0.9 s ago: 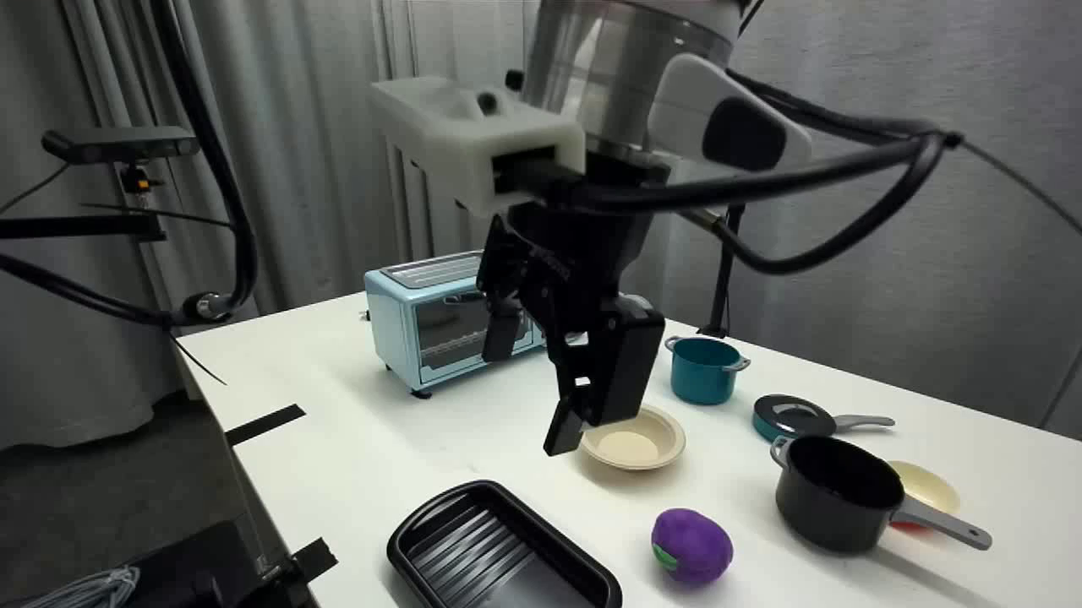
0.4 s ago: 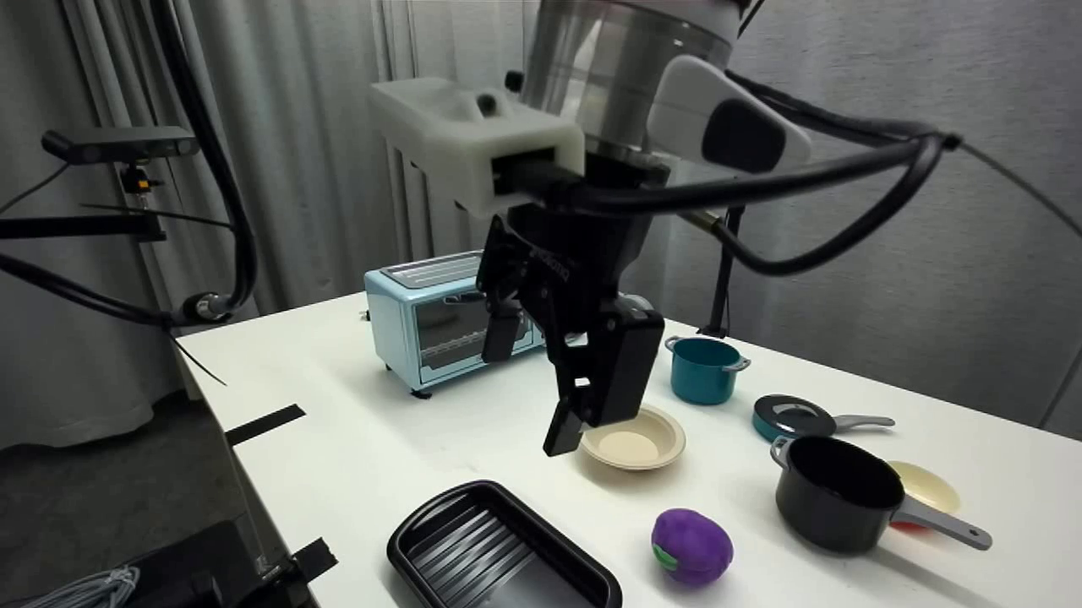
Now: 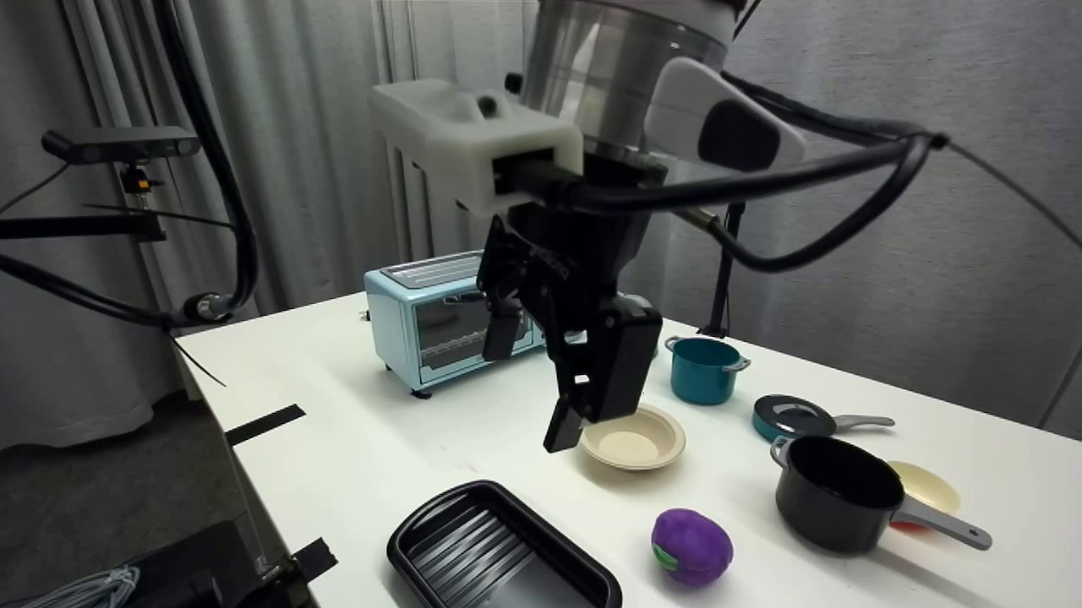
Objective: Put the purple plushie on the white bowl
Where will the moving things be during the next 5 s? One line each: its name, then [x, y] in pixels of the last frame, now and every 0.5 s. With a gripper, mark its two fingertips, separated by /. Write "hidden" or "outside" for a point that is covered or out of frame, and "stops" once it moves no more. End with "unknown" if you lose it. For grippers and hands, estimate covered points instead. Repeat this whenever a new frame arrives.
purple plushie: [692, 547] [692, 547] [692, 547] [692, 547] [691, 548] [686, 546] [673, 470] [656, 401] [625, 365] [640, 388] [649, 413]
gripper: [557, 450]/[498, 367] [607, 414]/[551, 351] [699, 411]/[645, 364] [758, 507]/[701, 453] [749, 587]/[693, 527] [720, 585]/[676, 536] [726, 515]/[704, 498] [671, 402]/[657, 396] [636, 364]/[623, 361] [664, 386]/[651, 382] [662, 427]/[648, 423]

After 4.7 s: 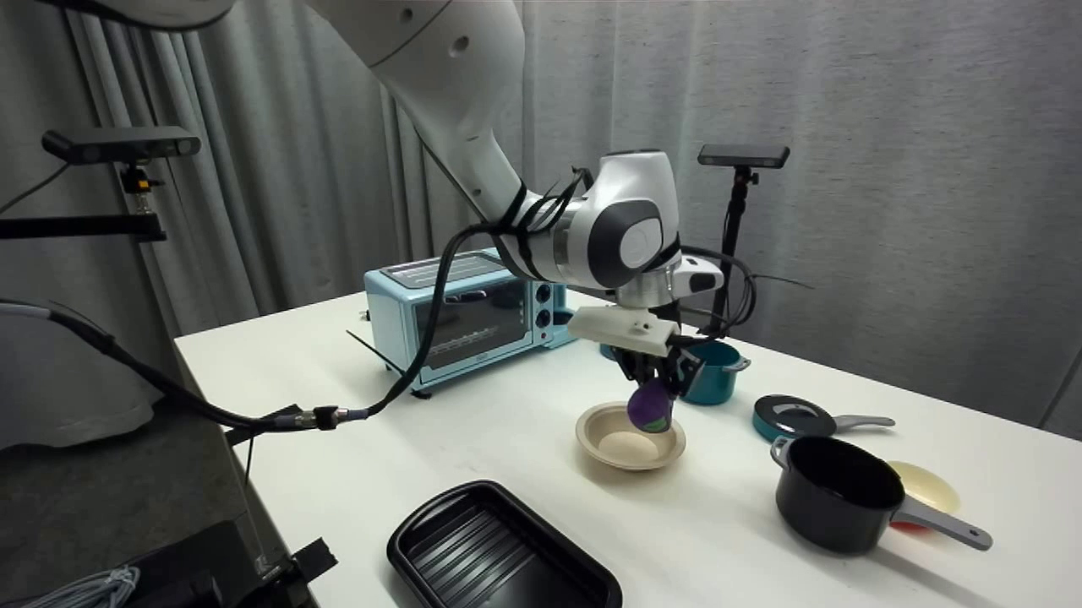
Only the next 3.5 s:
purple plushie: [651, 404] [646, 421] [643, 436] stops
gripper: [667, 409]/[654, 405] [666, 431]/[642, 423] [674, 420]/[621, 405] [669, 393]/[610, 381] [684, 378]/[619, 366] stops

